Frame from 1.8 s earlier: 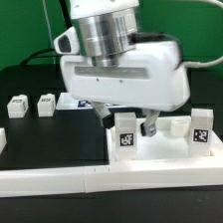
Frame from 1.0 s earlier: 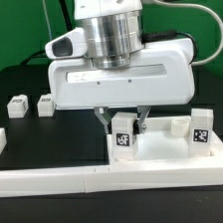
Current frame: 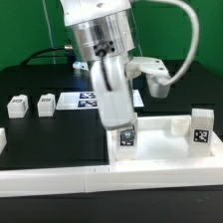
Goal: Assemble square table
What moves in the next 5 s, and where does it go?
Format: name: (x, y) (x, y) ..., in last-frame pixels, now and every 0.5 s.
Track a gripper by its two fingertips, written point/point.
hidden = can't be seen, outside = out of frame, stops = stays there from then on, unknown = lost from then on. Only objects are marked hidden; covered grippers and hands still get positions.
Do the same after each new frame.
white table leg with tags: (127, 138) (123, 138) stops
white table leg with tags: (201, 135) (199, 135) (198, 135) (198, 135) (198, 135) (198, 135) (198, 135) (198, 135) (198, 135) (197, 134) (197, 132)
gripper: (130, 129)/(130, 137) (129, 129)/(125, 137) (133, 121)/(126, 139) (137, 109)/(133, 125) (133, 107)/(137, 121) (127, 106)/(150, 113) (115, 108)/(154, 107) (96, 117)/(136, 112) (92, 137)/(131, 133) (99, 145)/(129, 143) (107, 145)/(111, 145)

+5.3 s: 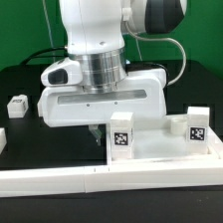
white square tabletop: (154, 144) (151, 143) (144, 141) (130, 137) (114, 134) (110, 135) (104, 136) (110, 136) (111, 139) (111, 143) (127, 145)
white table leg with tags: (122, 137) (120, 137) (122, 135) (131, 130) (141, 123) (144, 120) (146, 110) (153, 106) (152, 105) (148, 107) (156, 109)
white table leg with tags: (197, 132) (194, 131) (188, 126) (174, 113) (152, 102) (130, 99) (108, 97) (107, 99) (96, 104) (85, 109) (94, 110)
gripper: (107, 145)/(111, 145) (106, 145)/(111, 144) (94, 145)/(98, 144) (95, 147)/(97, 145) (99, 150)/(100, 148) (107, 152)/(107, 151) (126, 151)/(123, 150) (147, 146)/(143, 145) (148, 146)/(144, 145) (157, 145)/(153, 145) (161, 144)/(158, 144)

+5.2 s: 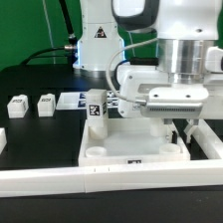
white square tabletop: (133, 146) (144, 146) (147, 146) (147, 147) (146, 147) (144, 146) stops
white table leg with tags: (159, 110) (169, 110) (172, 111) stops
white table leg with tags: (97, 111) (108, 110) (111, 111) stops
gripper: (180, 143)/(176, 143) (196, 146)/(193, 146) (196, 146)/(192, 146) (195, 150)/(162, 147) (196, 151)/(156, 147) (172, 104)/(129, 96) (116, 92)/(75, 81) (108, 101)/(74, 89) (71, 92)/(57, 78) (67, 93)/(64, 80) (24, 94)/(41, 82)

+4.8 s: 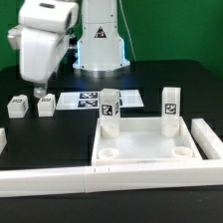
white table leg with tags: (47, 105) (47, 105) (47, 105) (47, 105) (47, 105) (47, 105) (47, 105) (47, 105) (50, 105) (54, 103) (49, 85)
gripper: (37, 94)/(47, 81) (25, 94)/(46, 83) (17, 96)/(48, 88) (22, 98)/(54, 91) (31, 97)/(62, 92) (30, 98)/(60, 92) (33, 101)/(63, 94) (34, 105)/(62, 99) (42, 107)/(62, 102) (47, 106)/(59, 103) (40, 94)/(53, 89)

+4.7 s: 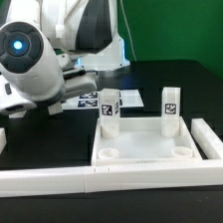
white table leg with tags: (54, 103) (46, 72) (52, 70) (78, 60) (95, 70) (153, 82) (166, 90) (178, 109) (189, 125) (187, 126) (190, 126)
gripper: (47, 106)/(59, 103) (37, 76)/(51, 71) (42, 72)/(56, 67) (76, 60)/(94, 56) (72, 64)/(92, 61) (132, 71)/(153, 68) (156, 83)/(177, 80) (160, 98)/(180, 95) (179, 117)/(198, 114) (178, 118)/(198, 116) (181, 119)/(201, 116)

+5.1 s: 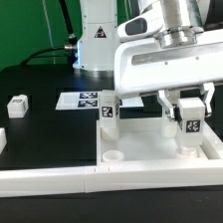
white square tabletop: (147, 147) (147, 147) (148, 147) (152, 147) (152, 147) (152, 147) (152, 147) (152, 147) (152, 147) (154, 147) (156, 147)
white table leg with tags: (171, 110) (169, 109) (170, 109) (175, 110) (175, 110) (175, 110) (175, 110) (175, 110) (175, 110) (177, 110) (179, 109)
white table leg with tags: (109, 113) (108, 113) (109, 113) (113, 112) (113, 112) (113, 112) (113, 112) (113, 112) (113, 112) (115, 112) (117, 112)
white table leg with tags: (190, 126) (189, 128) (191, 131) (195, 133) (194, 132) (194, 132) (194, 132) (194, 132) (194, 132) (197, 131) (200, 131)
gripper: (181, 119)/(201, 116) (175, 119)/(195, 116) (182, 124)/(202, 122) (185, 128)/(205, 125) (173, 131)/(216, 124) (173, 120)/(218, 112) (177, 123)/(221, 113) (173, 120)/(217, 109) (170, 130)/(216, 120) (181, 127)/(210, 123) (188, 124)/(209, 126)

